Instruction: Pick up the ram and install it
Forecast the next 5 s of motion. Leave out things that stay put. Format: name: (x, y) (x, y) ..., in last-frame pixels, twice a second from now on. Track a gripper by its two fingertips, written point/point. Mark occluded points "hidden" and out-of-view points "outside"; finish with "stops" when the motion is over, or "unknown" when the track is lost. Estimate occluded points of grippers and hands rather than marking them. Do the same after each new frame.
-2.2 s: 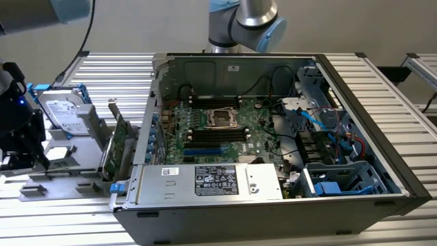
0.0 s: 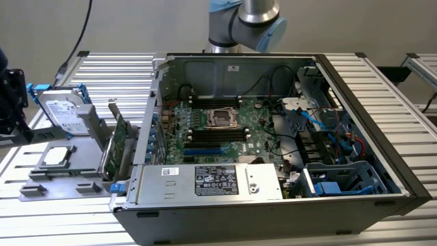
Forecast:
green RAM stick: (23, 139) (26, 131) (31, 125) (37, 119) (44, 114) (51, 109) (57, 105) (65, 101) (71, 98) (78, 96) (87, 95)
gripper: (24, 140)/(23, 142) (28, 133)/(27, 135) (34, 126)/(33, 128) (41, 121)/(40, 123) (49, 116)/(48, 117) (57, 110)/(56, 112) (64, 106)/(64, 107) (71, 102)/(70, 104) (77, 99)/(77, 101) (85, 97)/(84, 99) (93, 96)/(93, 98)

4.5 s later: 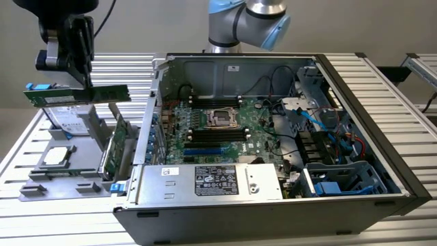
green RAM stick: (78, 96) (87, 95) (97, 93) (112, 92) (129, 91) (146, 89) (160, 87) (175, 87) (188, 86) (195, 88) (201, 90)
gripper: (85, 97)/(84, 99) (93, 96)/(93, 98) (102, 94)/(102, 96) (118, 93)/(117, 95) (134, 91)/(134, 93) (150, 89)/(150, 91) (165, 88)/(165, 89) (180, 87)/(181, 88) (192, 87)/(192, 88) (199, 88)/(199, 89) (206, 91)/(206, 92)

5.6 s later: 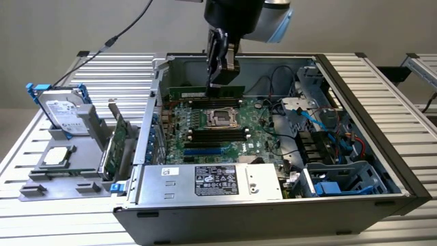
green RAM stick: (207, 93) (209, 92) (212, 93) (216, 94) (219, 96) (220, 96) stops
gripper: (210, 93)/(211, 95) (211, 92)/(211, 93) (214, 93)/(215, 94) (219, 94)/(220, 95) (223, 95)/(223, 97) (224, 96)/(224, 97) (223, 97)/(224, 98) (223, 96)/(223, 98) (223, 96)/(223, 97) stops

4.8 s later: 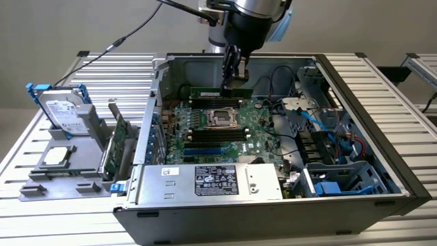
green RAM stick: (221, 94) (222, 93) (222, 93) (223, 92) (223, 92) (223, 94) (223, 98) (222, 102) (222, 105) (222, 108) (221, 111)
gripper: (224, 94)/(224, 95) (225, 92)/(226, 93) (225, 92)/(226, 93) (225, 92)/(226, 93) (225, 92)/(226, 93) (225, 95)/(226, 96) (225, 98)/(225, 99) (225, 101)/(225, 102) (225, 105)/(225, 106) (225, 108)/(225, 109) (224, 110)/(224, 112)

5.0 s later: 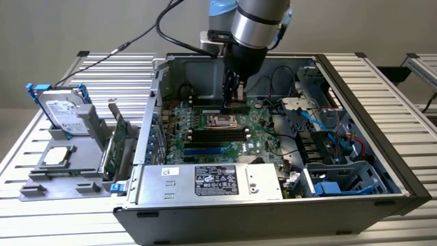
green RAM stick: (221, 111) (220, 112) (219, 114) (219, 117) (219, 119) (219, 122) (219, 124) (220, 125) (220, 127) stops
gripper: (224, 110)/(224, 112) (222, 113)/(222, 114) (221, 114)/(221, 115) (221, 117)/(221, 118) (221, 120)/(221, 121) (222, 122)/(222, 123) (222, 123)/(223, 124) (222, 125)/(223, 126) (222, 127)/(222, 128) stops

